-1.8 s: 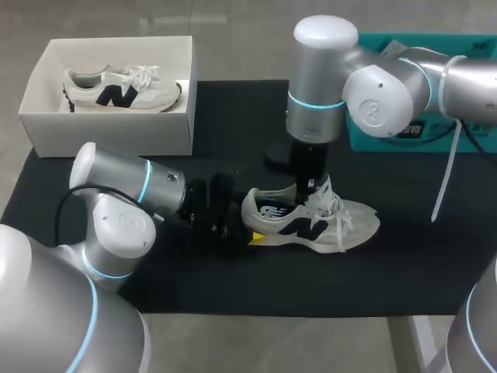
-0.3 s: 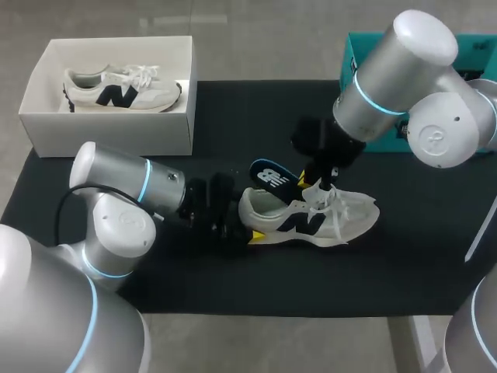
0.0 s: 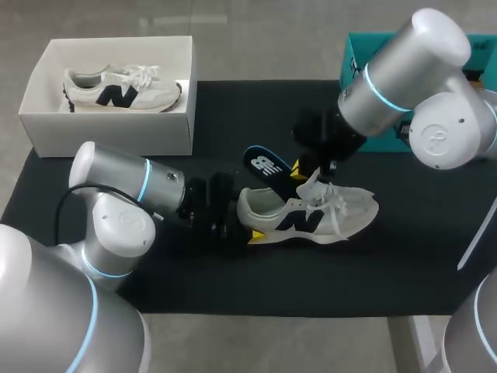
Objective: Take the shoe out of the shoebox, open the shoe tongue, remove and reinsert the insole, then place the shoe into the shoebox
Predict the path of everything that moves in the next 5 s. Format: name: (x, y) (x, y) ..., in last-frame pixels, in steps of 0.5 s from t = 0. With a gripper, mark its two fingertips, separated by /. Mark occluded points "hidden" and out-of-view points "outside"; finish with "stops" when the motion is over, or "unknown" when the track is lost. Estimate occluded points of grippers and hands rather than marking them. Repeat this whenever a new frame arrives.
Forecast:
black and blue insole: (290, 188) (284, 178) (279, 165) (281, 138) (282, 134) (281, 133) (281, 133) (279, 106) (283, 112) (295, 127) (302, 127)
right gripper: (290, 176)/(293, 173) (283, 167)/(285, 163) (276, 153)/(278, 148) (279, 125)/(282, 119) (280, 122)/(283, 116) (280, 120)/(283, 114) (280, 120)/(283, 114) (281, 93)/(285, 88) (286, 97)/(291, 92) (302, 113)/(306, 108) (310, 114)/(314, 110)

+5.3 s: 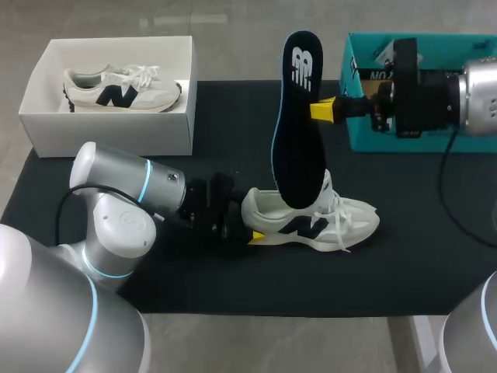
black and blue insole: (299, 124) (297, 147) (300, 162) stops
left gripper: (265, 236)/(262, 207) (265, 236)/(262, 207) (265, 236)/(262, 207) (265, 236)/(262, 207) (265, 236)/(262, 207) (263, 235)/(261, 206) (260, 232)/(259, 203) (255, 235)/(251, 197) (248, 222)/(246, 186) (248, 216)/(245, 182) (247, 221)/(243, 186)
right gripper: (311, 110)/(314, 107) (308, 131)/(312, 128) (312, 147)/(315, 145) stops

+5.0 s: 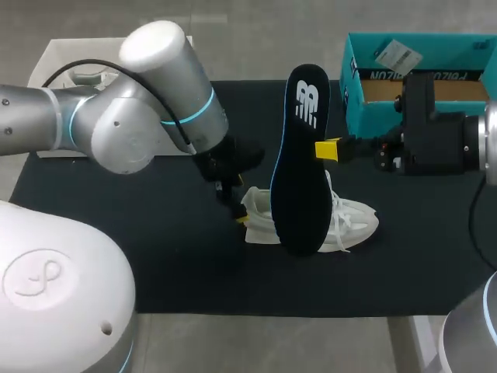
white sneaker: (308, 218) (308, 218) (308, 218) (308, 218) (308, 218) (308, 218) (308, 218) (308, 218) (308, 218) (309, 218) (303, 209)
left gripper: (247, 221)/(243, 186) (248, 222)/(245, 186) (250, 216)/(247, 181) (252, 212)/(248, 178) (252, 213)/(248, 179) (257, 211)/(254, 177) (277, 203)/(275, 170) (292, 204)/(291, 170) (300, 211)/(298, 177) (304, 213)/(303, 187) (299, 202)/(299, 183)

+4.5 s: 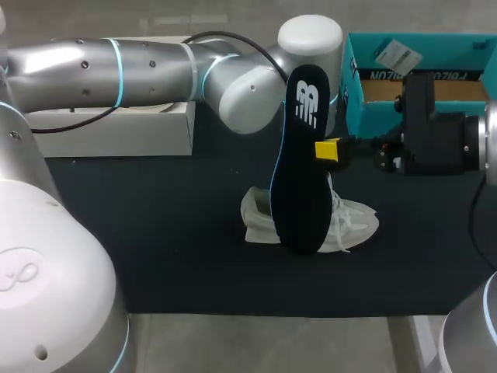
white sneaker: (309, 218) (303, 209) (298, 198) (296, 189) (295, 186) (291, 183) (287, 180) (288, 181) stops
left gripper: (304, 213)/(303, 187) (299, 202)/(299, 183) (292, 186)/(296, 172) (287, 171)/(299, 159) (284, 166)/(303, 158) (278, 160)/(303, 157) (274, 156)/(303, 156) (276, 156)/(304, 158) (277, 157)/(305, 160) (276, 157)/(315, 163) (277, 146)/(324, 149)

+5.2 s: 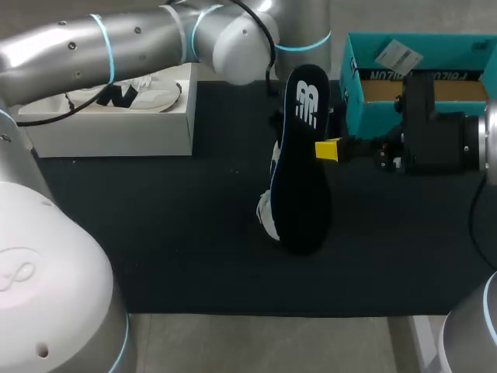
black and blue insole: (302, 164) (302, 164) (303, 163) (323, 133) (349, 118) (355, 105) (344, 86) (336, 80) (332, 78) (333, 72) (317, 67)
left gripper: (277, 138)/(327, 139) (282, 126)/(337, 110) (275, 137)/(327, 109) (304, 120)/(335, 73) (301, 100)/(321, 59) (300, 101)/(312, 61) (306, 107)/(318, 69) (319, 104)/(326, 75) (328, 90)/(331, 85) (328, 90)/(332, 86) (313, 75)/(315, 71)
right gripper: (315, 149)/(318, 147) (315, 149)/(318, 147) (315, 149)/(318, 147) (337, 120)/(339, 121) (365, 99)/(367, 102) (370, 87)/(372, 91) (357, 66)/(359, 71) (343, 57)/(345, 62) (335, 54)/(338, 59) (333, 46)/(342, 58) (344, 40)/(347, 75)

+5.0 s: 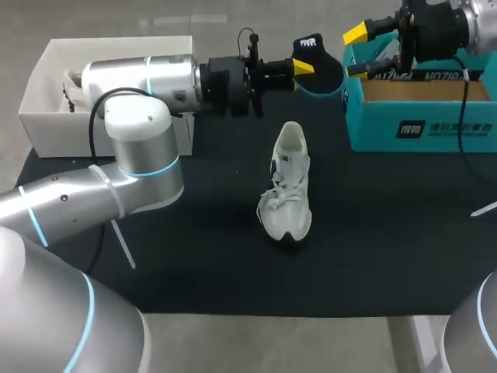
black and blue insole: (317, 67) (308, 65) (302, 65) (301, 68) (298, 71) (298, 72) (297, 74) (295, 73) (294, 73) (295, 75) (295, 89)
left gripper: (313, 75)/(315, 71) (303, 68)/(302, 60) (296, 62)/(295, 55) (296, 60)/(295, 62) (293, 58)/(292, 62) (294, 55)/(293, 60) (295, 52)/(294, 56) (293, 51)/(292, 55) (291, 51)/(290, 55) (290, 46)/(290, 51) (290, 57)/(290, 61)
right gripper: (344, 40)/(347, 75) (353, 52)/(354, 88) (359, 59)/(359, 97) stops

